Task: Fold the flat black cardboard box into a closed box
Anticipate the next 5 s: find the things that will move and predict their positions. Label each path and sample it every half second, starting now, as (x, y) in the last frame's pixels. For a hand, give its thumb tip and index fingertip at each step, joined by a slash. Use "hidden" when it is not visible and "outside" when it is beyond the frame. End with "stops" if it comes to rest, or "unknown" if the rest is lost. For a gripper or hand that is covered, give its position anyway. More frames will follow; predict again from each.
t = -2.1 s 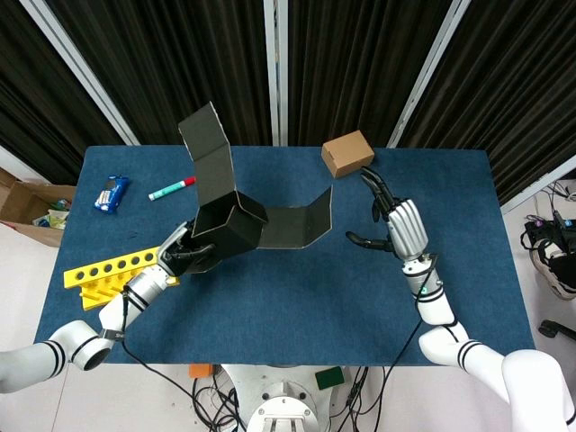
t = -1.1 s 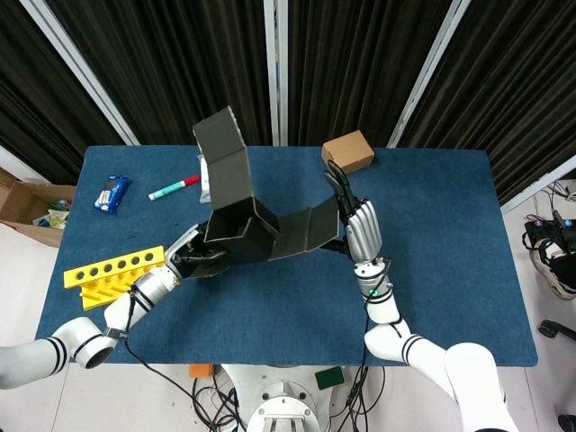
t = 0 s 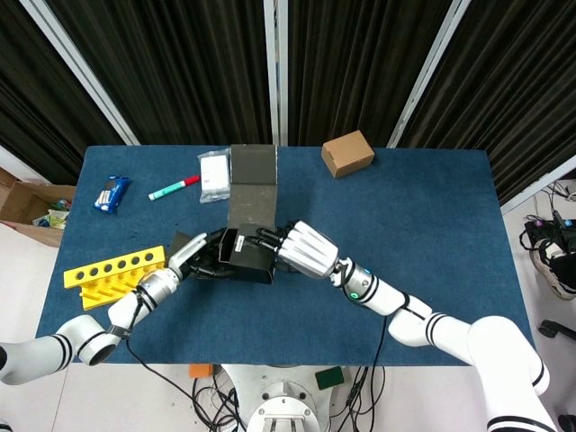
black cardboard box: (248, 227) (251, 236) (254, 243) (253, 242) (254, 244) (255, 242) (252, 242) (254, 242) (254, 241) (255, 239) (262, 237)
left robot hand: (233, 273)/(229, 229) (237, 281)/(236, 237) (240, 288)/(242, 243) (242, 287)/(242, 242) (244, 289)/(243, 243) (245, 290)/(244, 242) (244, 288)/(242, 242) (246, 287)/(243, 242) (245, 286)/(243, 242) (243, 285)/(243, 241) (240, 280)/(242, 243)
right robot hand: (270, 263)/(246, 239) (272, 270)/(256, 252) (275, 278)/(262, 263) (274, 279)/(262, 266) (274, 281)/(260, 267) (274, 283)/(260, 270) (276, 281)/(265, 266) (278, 283)/(268, 271) (277, 284)/(267, 272) (281, 281)/(269, 267) (294, 273)/(269, 237)

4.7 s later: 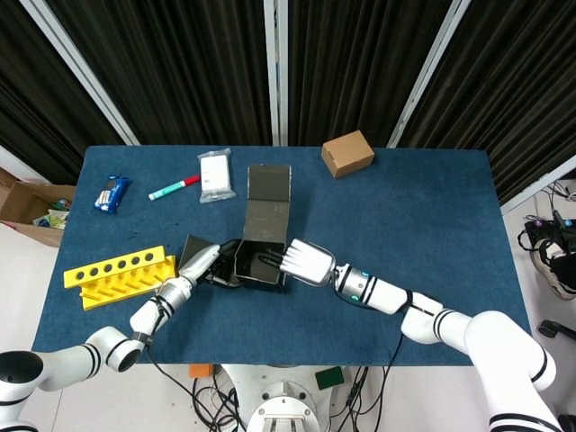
black cardboard box: (256, 238) (265, 236) (265, 236) (264, 234) (257, 231) (251, 229) (251, 228) (250, 228) (249, 213) (264, 204) (276, 217)
left robot hand: (242, 285)/(243, 240) (239, 277)/(242, 245) (238, 282)/(241, 240) (232, 288)/(234, 239) (220, 291)/(219, 241) (213, 287)/(212, 238) (210, 286)/(208, 235) (204, 286)/(201, 234) (203, 294)/(201, 257) (215, 290)/(220, 266) (231, 273)/(239, 251)
right robot hand: (282, 277)/(258, 257) (302, 270)/(276, 224) (318, 280)/(303, 233) (319, 280)/(310, 229) (294, 263)/(283, 207) (292, 259)/(283, 204) (295, 275)/(293, 222) (277, 280)/(283, 227) (266, 261)/(280, 214) (280, 252)/(298, 206) (291, 267)/(306, 219)

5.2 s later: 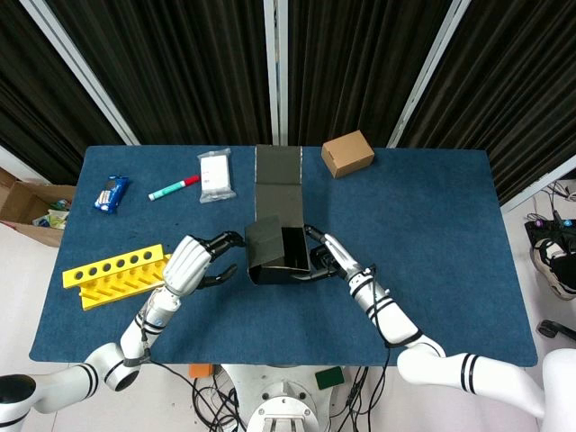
black cardboard box: (277, 225) (277, 225) (274, 227) (274, 230) (275, 235) (278, 237) (279, 239) (278, 240) (278, 241) (275, 246) (274, 247)
left robot hand: (237, 266)/(245, 244) (243, 274)/(255, 248) (244, 274)/(258, 245) (246, 279)/(260, 249) (250, 281)/(262, 253) (254, 284)/(267, 255) (254, 286)/(268, 259) stops
right robot hand: (291, 275)/(303, 227) (290, 276)/(301, 228) (290, 276)/(300, 230) (290, 278)/(297, 232) (295, 281)/(299, 235) (299, 285)/(301, 236) (301, 287)/(300, 235) (301, 289)/(299, 236) (301, 291)/(298, 237) (299, 295)/(295, 240) (298, 297)/(294, 241)

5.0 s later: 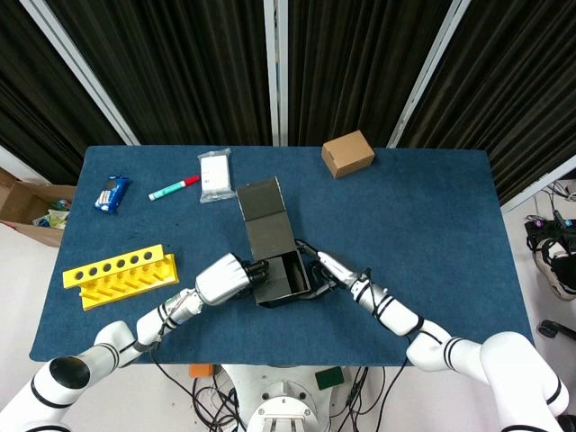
black cardboard box: (274, 247) (272, 247) (273, 247) (277, 249) (274, 248) (274, 238) (271, 226) (275, 232) (285, 236) stops
left robot hand: (254, 288)/(268, 263) (258, 290)/(272, 266) (262, 293)/(272, 271) (264, 293)/(273, 273) (261, 293)/(272, 273) (252, 288)/(265, 258) (238, 287)/(250, 241) (229, 285)/(231, 231) (224, 285)/(224, 232) (218, 281)/(221, 230) (229, 288)/(227, 236)
right robot hand: (298, 297)/(294, 241) (298, 298)/(292, 241) (301, 299)/(293, 242) (304, 301)/(297, 245) (305, 300)/(295, 242) (302, 290)/(295, 233) (294, 277)/(292, 222) (294, 287)/(296, 232) (303, 291)/(305, 235) (305, 285)/(307, 227) (319, 285)/(322, 226)

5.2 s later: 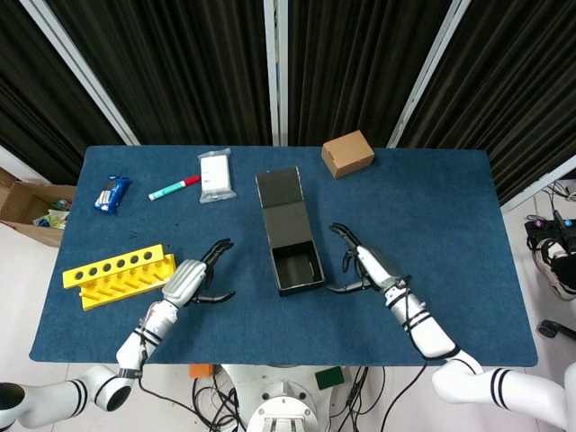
black cardboard box: (290, 234) (290, 234) (281, 233) (268, 230) (268, 230) (268, 230) (270, 228) (275, 253) (271, 271) (261, 270) (258, 271)
left robot hand: (235, 293)/(230, 239) (251, 301)/(246, 244) (241, 300)/(234, 242) (235, 293)/(228, 238) (248, 293)/(244, 238) (256, 291)/(248, 237) (255, 291)/(248, 240) (255, 297)/(256, 244) (248, 293)/(255, 238) (238, 293)/(241, 236) (218, 300)/(216, 243)
right robot hand: (326, 286)/(329, 227) (353, 287)/(353, 239) (315, 305)/(310, 262) (311, 299)/(307, 253) (361, 267)/(361, 215) (364, 272)/(364, 221) (353, 271)/(353, 233) (291, 250)/(292, 214) (259, 255)/(257, 218) (261, 267)/(258, 232) (262, 275)/(259, 234)

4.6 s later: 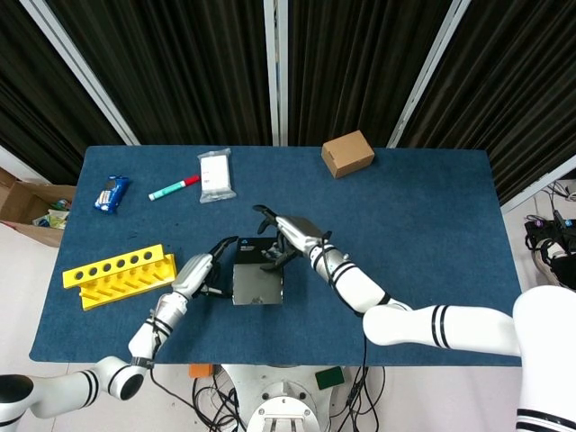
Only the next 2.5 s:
black cardboard box: (258, 270) (258, 271) (260, 262) (264, 259) (267, 264) (267, 264)
left robot hand: (234, 295)/(239, 238) (214, 301)/(211, 245) (210, 304)/(206, 246) (187, 295)/(181, 238) (118, 293)/(103, 238) (60, 311)/(35, 257)
right robot hand: (261, 267)/(257, 232) (263, 276)/(259, 234) (266, 276)/(255, 241) (287, 263)/(271, 228) (370, 253)/(364, 207) (451, 265)/(458, 214)

